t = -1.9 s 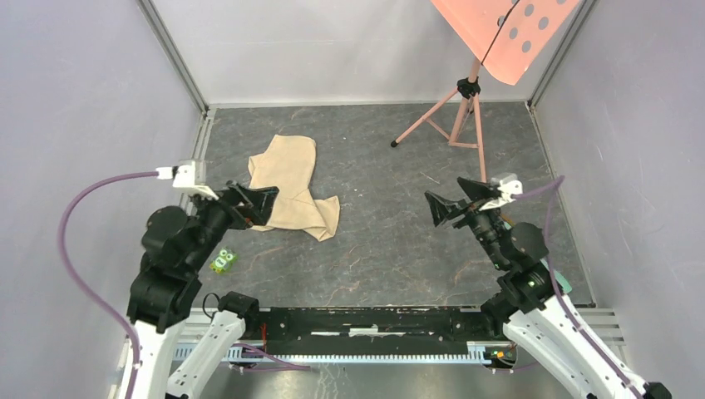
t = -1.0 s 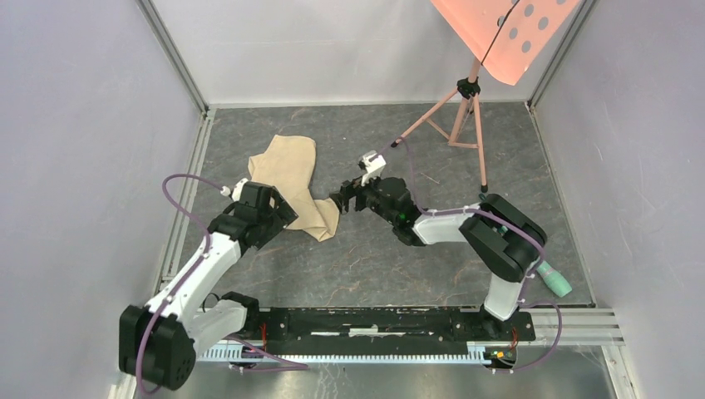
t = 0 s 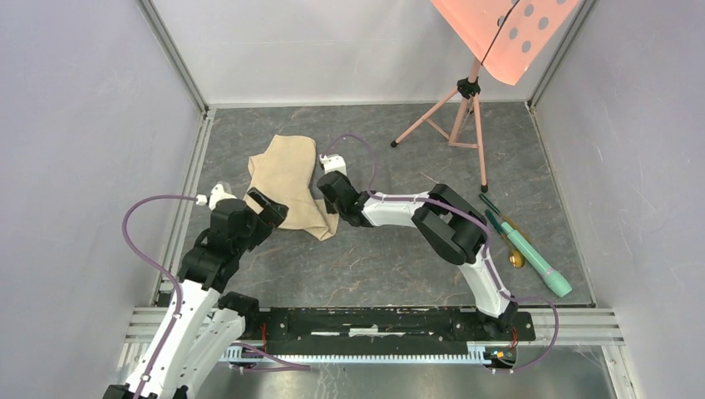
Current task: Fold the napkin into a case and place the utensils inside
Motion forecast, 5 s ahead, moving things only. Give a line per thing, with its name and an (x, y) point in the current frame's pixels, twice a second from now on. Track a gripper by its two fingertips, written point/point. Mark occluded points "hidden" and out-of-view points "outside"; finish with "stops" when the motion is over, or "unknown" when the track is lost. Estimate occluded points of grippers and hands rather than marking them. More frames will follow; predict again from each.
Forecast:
beige cloth napkin: (292, 188) (332, 203) (347, 200) (347, 199) (347, 199) (346, 198) (344, 190) (318, 199) (325, 229) stops
robot's left gripper: (265, 227)/(285, 207) (302, 236)/(324, 223) (311, 239)/(340, 242) (297, 197)/(317, 192) (294, 211)/(311, 208) (299, 208)/(306, 207) (290, 184)/(290, 184) (175, 172)/(175, 172) (224, 114)/(224, 114) (245, 122)/(271, 114) (276, 183)/(301, 172)
robot's right gripper: (332, 197)/(333, 197) (389, 185)/(389, 185) (417, 177)/(417, 177) (418, 174)/(418, 174) (418, 173)/(418, 173) (416, 175)/(416, 175) (404, 159)/(404, 159) (448, 148)/(448, 148) (431, 134)/(431, 134) (388, 141)/(411, 140) (390, 210)/(411, 202)

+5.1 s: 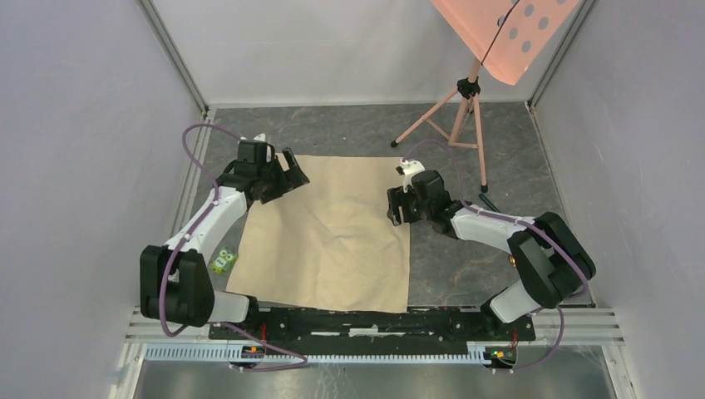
beige cloth napkin: (328, 233) (329, 232) (333, 218) (332, 217) (332, 217) (332, 217) (332, 217) (332, 217) (332, 217) (338, 214) (352, 214)
robot's left gripper: (283, 192)/(307, 180) (297, 178)/(315, 161) (309, 155)/(324, 138) (299, 145)/(315, 127) (285, 161)/(307, 154) (283, 168)/(306, 164) (286, 169)/(310, 167) (286, 171)/(311, 169) (286, 171)/(311, 170) (285, 172)/(310, 170) (296, 194)/(318, 187)
robot's right gripper: (390, 213)/(408, 206) (387, 186)/(398, 183) (402, 169)/(413, 168) (403, 180)/(423, 176) (390, 251)/(415, 252) (387, 278)/(407, 285) (393, 282)/(410, 291) (393, 287)/(410, 296) (403, 293)/(405, 294) (419, 273)/(419, 273) (461, 229)/(461, 229)

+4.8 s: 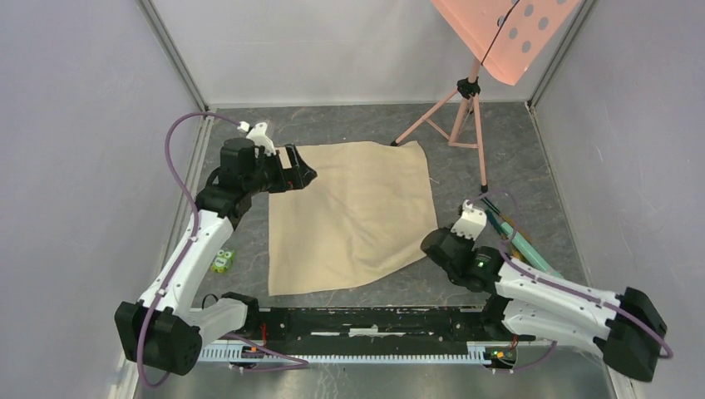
robot's left gripper: (290, 176)/(315, 173) (307, 256)/(328, 247) (300, 298)/(313, 289) (305, 307)/(315, 296) (307, 306)/(310, 302) (304, 281)/(304, 281) (285, 186)/(285, 186) (154, 126)/(154, 126) (280, 114)/(280, 114) (294, 132)/(294, 132) (289, 171)/(289, 171)
robot's right gripper: (442, 244)/(442, 244) (462, 218)/(462, 218) (453, 212)/(453, 212) (451, 212)/(451, 212) (450, 213)/(450, 213) (444, 212)/(444, 212) (437, 172)/(437, 172) (496, 170)/(496, 170) (454, 166)/(454, 166) (451, 154)/(451, 154) (421, 186)/(421, 186)

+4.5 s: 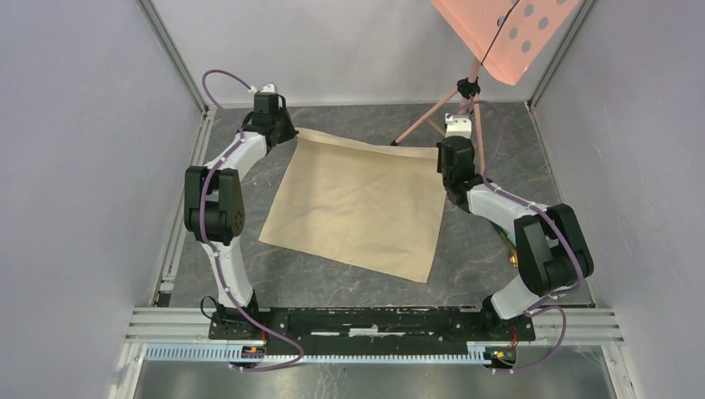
beige cloth napkin: (358, 205) (356, 211) (353, 218) (351, 221) (350, 216) (351, 218) stops
robot's left gripper: (294, 132)/(294, 132) (288, 174)/(288, 174) (269, 210)/(269, 210) (267, 231)/(267, 231) (264, 231)/(264, 231) (267, 241)/(267, 241) (264, 243)/(264, 243) (265, 256)/(265, 256) (263, 256)/(263, 256) (262, 258)/(262, 258) (264, 262)/(264, 262)
robot's right gripper: (451, 154)/(451, 154) (421, 190)/(421, 190) (421, 217)/(421, 217) (423, 252)/(423, 252) (432, 230)/(432, 230) (435, 235)/(435, 235) (434, 237)/(434, 237) (434, 245)/(434, 245) (434, 244)/(434, 244) (435, 247)/(435, 247) (435, 254)/(435, 254)

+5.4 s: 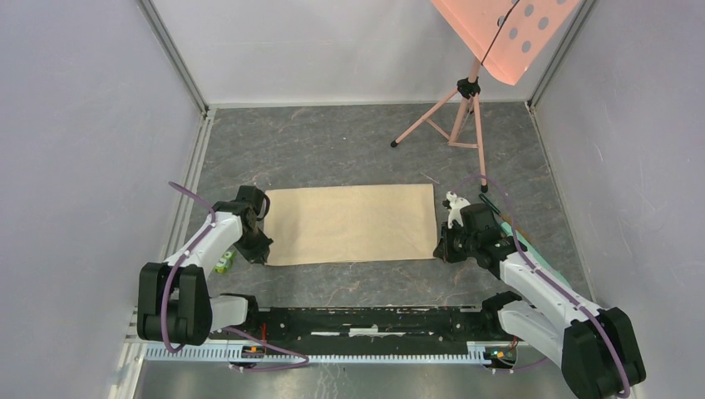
robot's left gripper: (263, 261)/(263, 261) (264, 259)/(264, 259) (263, 259)/(263, 259) (252, 258)/(268, 243) (273, 246)/(292, 228) (279, 200)/(298, 180) (276, 193)/(293, 173) (275, 190)/(293, 171) (271, 187)/(290, 169) (306, 185)/(323, 168) (292, 178)/(310, 160)
robot's right gripper: (435, 253)/(435, 253) (434, 254)/(434, 254) (434, 254)/(434, 254) (432, 250)/(441, 249) (416, 246)/(426, 245) (400, 200)/(415, 197) (407, 183)/(422, 183) (406, 180)/(421, 179) (413, 182)/(429, 181) (376, 184)/(389, 184) (393, 182)/(409, 180)

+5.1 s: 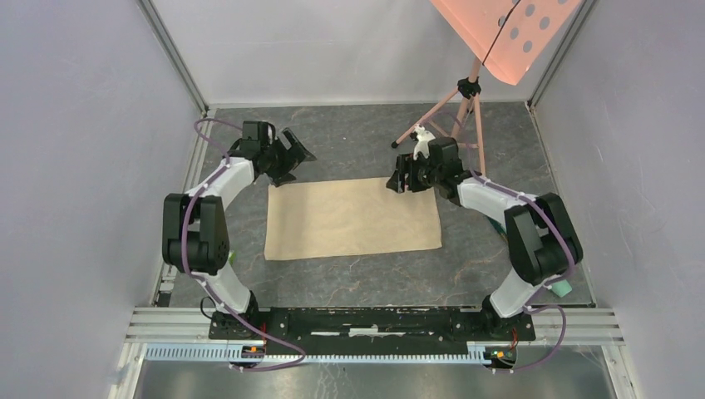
beige cloth napkin: (352, 219) (353, 219) (354, 218) (354, 218) (354, 218) (354, 218) (354, 218) (354, 218) (362, 218) (373, 219) (355, 223)
robot's left gripper: (297, 177)/(315, 160) (290, 213)/(308, 195) (283, 186)/(301, 167) (272, 187)/(290, 168) (288, 175)/(309, 162) (295, 170)/(317, 161) (296, 170)/(317, 160) (295, 170)/(316, 160) (296, 169)/(317, 159) (293, 168)/(314, 158) (288, 166)/(309, 156)
robot's right gripper: (389, 185)/(405, 182) (407, 217)/(425, 214) (395, 182)/(412, 180) (410, 183)/(427, 183) (416, 207)/(438, 206) (425, 210)/(442, 208) (427, 214)/(440, 212) (429, 212)/(429, 212) (457, 210)/(457, 210) (423, 197)/(423, 197) (354, 219)/(354, 219)

